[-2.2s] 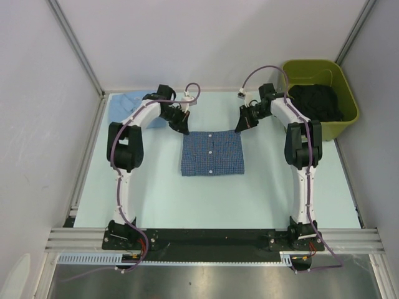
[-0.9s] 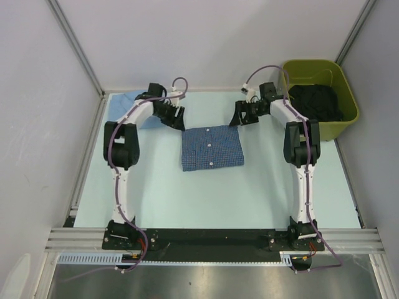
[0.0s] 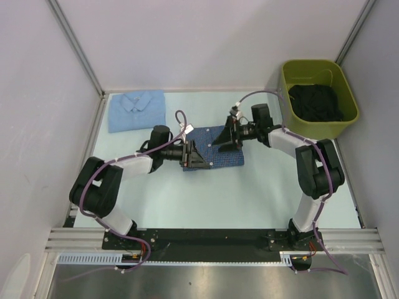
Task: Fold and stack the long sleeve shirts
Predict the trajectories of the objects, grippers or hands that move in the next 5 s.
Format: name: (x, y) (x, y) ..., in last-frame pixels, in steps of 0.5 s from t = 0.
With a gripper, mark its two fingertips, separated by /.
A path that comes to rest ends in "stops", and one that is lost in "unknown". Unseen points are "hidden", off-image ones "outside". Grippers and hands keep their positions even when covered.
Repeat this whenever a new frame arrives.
robot's left gripper: (204, 165)/(210, 166) (209, 166)/(215, 162) (197, 172)/(204, 167) (196, 163)/(202, 162) (200, 153)/(209, 148) (194, 143)/(202, 139) (201, 135)/(208, 128) (188, 130)/(198, 129) (198, 111)/(205, 120) (195, 122)/(203, 129) (191, 119)/(199, 128)
robot's right gripper: (213, 144)/(219, 150) (213, 156)/(219, 163) (226, 157)/(230, 166) (224, 146)/(229, 153) (217, 139)/(221, 148) (226, 127)/(231, 137) (217, 120)/(221, 129) (223, 118)/(231, 123) (234, 124)/(243, 127) (244, 151)/(252, 155) (236, 166)/(243, 170)

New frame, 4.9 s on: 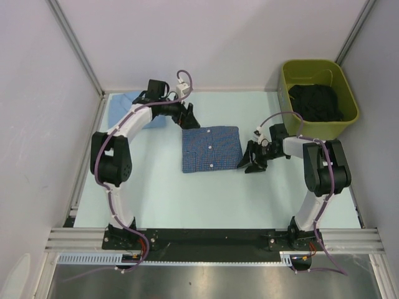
dark blue checked shirt: (213, 149) (218, 157) (224, 165) (227, 167) (227, 167) (219, 152) (192, 105) (206, 143) (216, 164) stops
robot's left gripper: (192, 117)/(200, 126) (190, 120)/(198, 129) (205, 127)/(210, 137) (218, 139)/(223, 144) (222, 152)/(225, 154) (217, 142)/(217, 142) (199, 93)/(199, 93) (216, 158)/(216, 159) (227, 169)/(229, 188) (200, 151)/(207, 165) (196, 182)/(197, 185)
robot's right gripper: (237, 167)/(245, 171) (239, 169)/(239, 169) (253, 182)/(253, 182) (260, 180)/(260, 180) (261, 177)/(261, 177) (251, 174)/(263, 175) (253, 159)/(266, 162) (254, 163)/(265, 169) (253, 158)/(264, 163) (242, 146)/(252, 146) (244, 156)/(246, 156)

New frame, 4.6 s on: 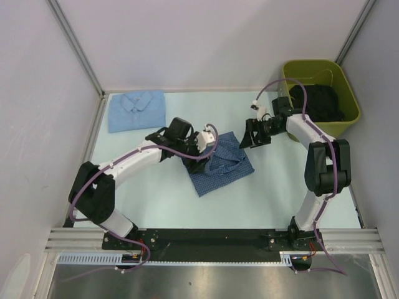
dark blue checked shirt: (217, 164) (218, 165) (219, 165) (219, 165) (220, 166) (221, 170) (221, 173) (222, 165) (203, 168) (191, 169) (191, 169)
robot's left gripper: (199, 156)/(205, 171) (196, 184)/(196, 185) (195, 187)/(195, 187) (191, 173)/(194, 185) (193, 180)/(193, 180) (191, 183)/(193, 193) (188, 193)/(189, 197) (188, 149)/(192, 153) (171, 152)/(180, 154) (171, 170)/(179, 171) (167, 161)/(176, 162)
robot's right gripper: (240, 147)/(250, 147) (245, 157)/(245, 157) (249, 165)/(249, 165) (253, 162)/(257, 162) (247, 167)/(247, 167) (235, 192)/(235, 192) (239, 177)/(246, 181) (244, 160)/(251, 162) (215, 188)/(222, 190) (220, 181)/(228, 182) (221, 150)/(230, 148)

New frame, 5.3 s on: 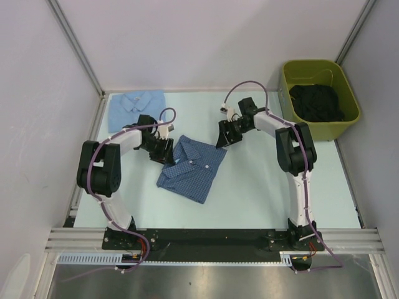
dark blue checked shirt: (191, 169) (194, 166) (196, 163) (196, 163) (196, 163) (196, 163) (196, 164) (196, 164) (196, 164) (191, 145) (178, 120)
robot's left gripper: (167, 164)/(174, 165) (182, 151)/(182, 151) (172, 130)/(181, 133) (163, 157)/(175, 157) (161, 161)/(173, 159) (161, 158)/(172, 153) (161, 156)/(171, 150) (166, 152)/(174, 146) (171, 154)/(175, 150) (176, 134)/(176, 134) (169, 103)/(169, 103)
robot's right gripper: (217, 148)/(224, 146) (225, 173)/(226, 173) (223, 137)/(229, 134) (199, 137)/(203, 129) (193, 142)/(196, 134) (190, 146)/(191, 141) (191, 145)/(191, 145) (191, 143)/(191, 143) (192, 142)/(192, 142) (197, 134)/(202, 128) (235, 115)/(247, 111)

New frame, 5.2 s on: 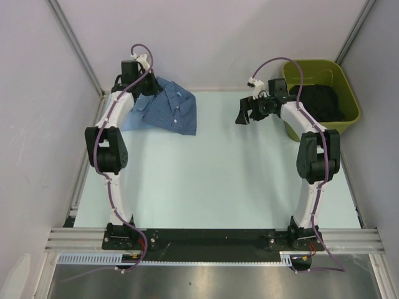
dark blue checked shirt: (170, 108) (162, 107) (159, 101) (155, 96) (149, 99) (144, 102) (138, 105) (137, 106) (136, 107) stops
robot's left gripper: (162, 90)/(162, 90) (154, 88)/(154, 88) (152, 83)/(152, 83) (151, 77)/(151, 77) (136, 83)/(136, 83) (127, 88)/(127, 88) (118, 92)/(118, 92) (115, 97)/(115, 97) (113, 95)/(115, 95) (102, 105)/(116, 103) (106, 131)/(119, 128)
robot's right gripper: (237, 122)/(249, 117) (237, 123)/(249, 118) (236, 124)/(249, 119) (235, 125)/(248, 119) (234, 125)/(247, 120) (232, 126)/(245, 120) (232, 128)/(244, 122) (230, 128)/(243, 121) (230, 130)/(243, 124) (232, 130)/(245, 123) (234, 132)/(246, 126)

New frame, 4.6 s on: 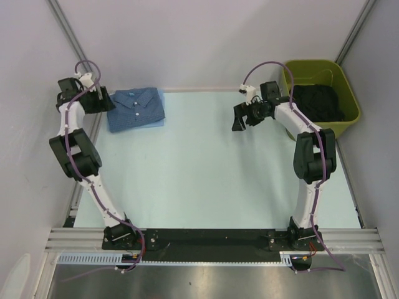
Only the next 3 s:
robot's left gripper: (101, 109)/(115, 107) (107, 131)/(119, 128) (114, 131)/(115, 130) (109, 122)/(109, 122) (97, 123)/(107, 122) (115, 105)/(123, 106) (107, 113)/(123, 114)
robot's right gripper: (233, 130)/(245, 123) (234, 132)/(246, 126) (237, 132)/(249, 126) (237, 132)/(249, 126) (238, 132)/(251, 126) (239, 132)/(252, 125) (242, 132)/(255, 126)

